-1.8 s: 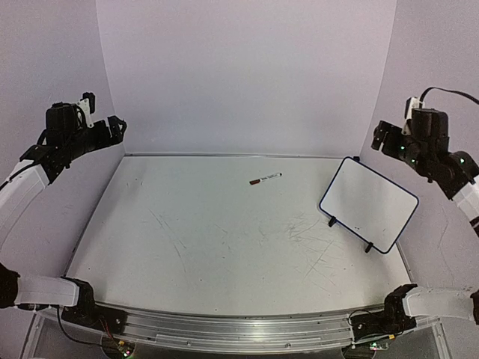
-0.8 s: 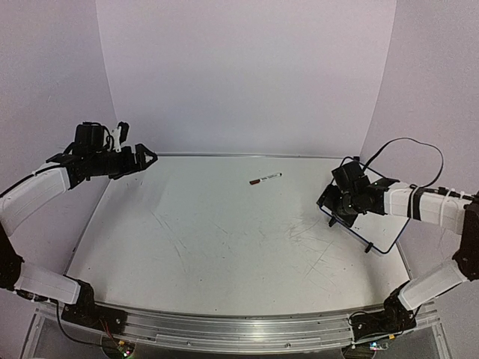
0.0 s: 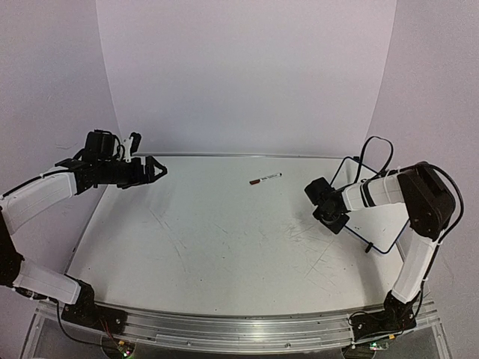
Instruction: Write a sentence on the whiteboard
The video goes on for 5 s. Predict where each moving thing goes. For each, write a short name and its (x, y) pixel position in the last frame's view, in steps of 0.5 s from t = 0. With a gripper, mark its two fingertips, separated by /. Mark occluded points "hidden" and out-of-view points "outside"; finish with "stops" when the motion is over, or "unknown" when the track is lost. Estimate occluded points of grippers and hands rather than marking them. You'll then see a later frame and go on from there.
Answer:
blue-framed whiteboard: (368, 204) (368, 204) (364, 203) (320, 191) (263, 197) (237, 198) (228, 199) (227, 199) (227, 199) (227, 199) (231, 203)
left gripper: (167, 171)/(165, 168) (165, 172)/(164, 169) (163, 171)/(162, 168) (161, 175)/(160, 172) (159, 180)/(157, 178) (158, 184)/(157, 181) (158, 185)/(157, 182) (162, 187)/(161, 185) (173, 195)/(171, 193) stops
right gripper: (326, 219)/(336, 224) (329, 221)/(334, 223) (325, 221)/(329, 223) (284, 225)/(288, 227) (237, 241)/(241, 241) (213, 243)/(218, 243) (203, 245)/(214, 243) (221, 230)/(223, 223) (254, 228)/(264, 224) (252, 234)/(258, 232) (260, 237)/(265, 235)

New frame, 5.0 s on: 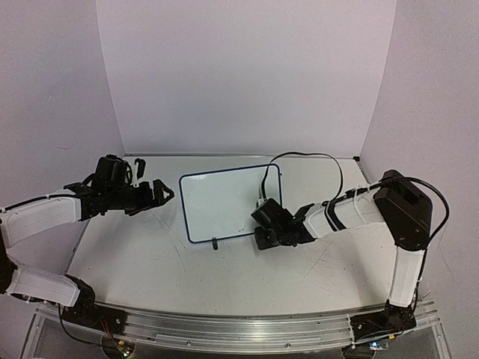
white marker: (267, 178) hidden hidden hidden hidden hidden hidden (281, 191) (283, 196) (285, 200) (285, 200)
left gripper: (174, 195)/(172, 192) (173, 193)/(172, 190) (173, 191)/(171, 188) (173, 187)/(172, 184) (176, 189)/(175, 186) (182, 191)/(181, 188) (185, 191)/(184, 188) (185, 192)/(184, 189) (185, 192)/(184, 189) (184, 190)/(183, 187) (180, 185)/(179, 182)
right gripper: (260, 237)/(265, 235) (272, 210)/(274, 205) (284, 184)/(283, 176) (281, 163)/(282, 155) (267, 152)/(269, 146) (257, 158)/(260, 153) (260, 167)/(263, 162) (274, 179)/(275, 174) (285, 193)/(286, 188) stops

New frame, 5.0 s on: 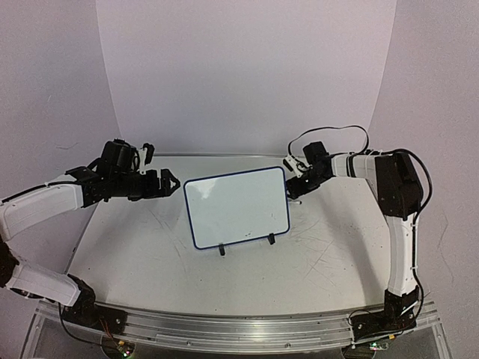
white marker: (285, 200) (287, 199) (298, 197) (303, 186) (274, 191) (248, 216) (246, 216) (243, 203) (233, 169) (224, 141) (222, 131)
red marker cap: hidden hidden hidden (291, 171) (259, 176) (230, 205) (227, 205) (223, 193) (208, 163) (194, 142) (190, 136)
left gripper: (180, 185)/(179, 182) (178, 186)/(177, 183) (174, 183)/(173, 180) (178, 175)/(176, 171) (202, 185)/(201, 180) (228, 202)/(227, 197) (234, 202)/(234, 197) (232, 193)/(231, 189) (218, 163)/(216, 158) (205, 141)/(202, 136) (201, 134)/(198, 128)
right gripper: (284, 195)/(287, 189) (286, 199)/(288, 194) (297, 200)/(299, 196) (302, 190)/(304, 186) (276, 197)/(278, 194) (251, 222)/(253, 218) (249, 222)/(250, 218) (245, 220)/(247, 215) (240, 206)/(243, 202) (232, 165)/(235, 161) (219, 141)/(224, 137)

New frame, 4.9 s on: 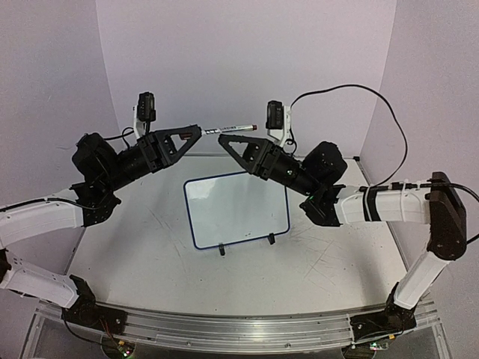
white marker: (222, 130) (221, 140) (219, 147) (216, 150) (219, 141) (221, 140) (222, 139) (240, 141) (274, 145) (305, 148) (311, 151)
red marker cap: (190, 135) (190, 143) (188, 149) (186, 151) (189, 145) (189, 145) (189, 144) hidden hidden hidden hidden
left gripper: (201, 132)/(198, 127) (201, 141)/(198, 136) (202, 147)/(200, 142) (203, 149)/(200, 144) (199, 143)/(197, 138) (199, 142)/(197, 137) (200, 142)/(197, 136) (189, 161)/(187, 156) (170, 197)/(168, 193) (156, 233)/(155, 229) (156, 243)/(153, 241)
right gripper: (219, 140)/(223, 135) (223, 149)/(227, 144) (223, 155)/(226, 148) (219, 157)/(222, 149) (208, 150)/(212, 144) (206, 144)/(209, 139) (203, 138)/(206, 134) (222, 139)/(225, 134) (259, 142)/(262, 138) (292, 146)/(295, 142) (298, 150)/(301, 146)

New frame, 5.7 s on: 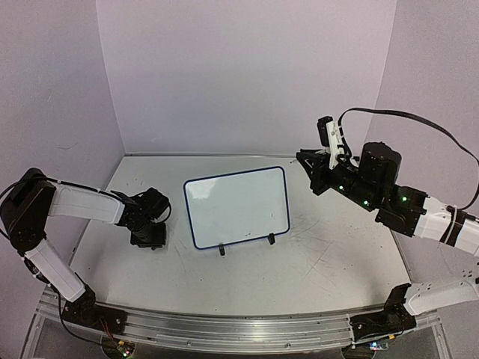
white marker: (309, 156) (309, 160) (319, 157) (331, 152) (332, 153) (326, 157) (298, 164) (244, 171) (223, 170) stops
red marker cap: (153, 246) (160, 252) (161, 253) hidden hidden (161, 253) stops
left gripper: (159, 245)/(150, 245) (165, 231)/(160, 226) (197, 239)/(196, 234) (224, 265)/(225, 257) (230, 264)/(231, 255) (235, 252)/(230, 247) (238, 238)/(237, 232) (187, 210)/(185, 205) (188, 210)/(186, 206) (191, 209)/(189, 205) (193, 206)/(191, 202)
right gripper: (296, 156)/(299, 153) (296, 160)/(299, 156) (306, 156)/(309, 153) (320, 150)/(323, 146) (321, 151)/(324, 147) (315, 155)/(318, 151) (286, 161)/(289, 158) (230, 171)/(233, 167) (209, 171)/(212, 167) stops

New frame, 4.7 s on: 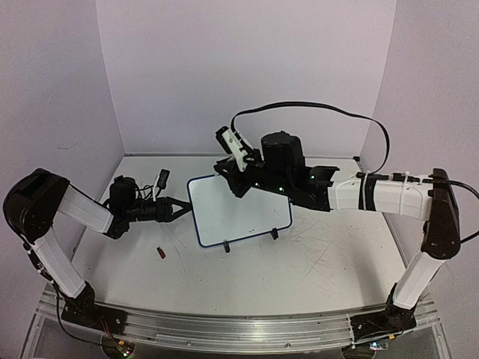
white marker: (228, 168) (222, 168) (209, 184) (206, 182) (207, 183) (207, 184) (205, 182) (205, 181) (205, 182) (205, 185) (205, 191)
right gripper: (214, 168)/(217, 164) (209, 168)/(212, 164) (195, 184)/(198, 180) (192, 182)/(195, 179) (192, 182)/(195, 178) (192, 183)/(195, 179) (192, 180)/(195, 176) (192, 180)/(195, 176) (192, 180)/(195, 176) (192, 184)/(195, 180) (192, 190)/(195, 186)

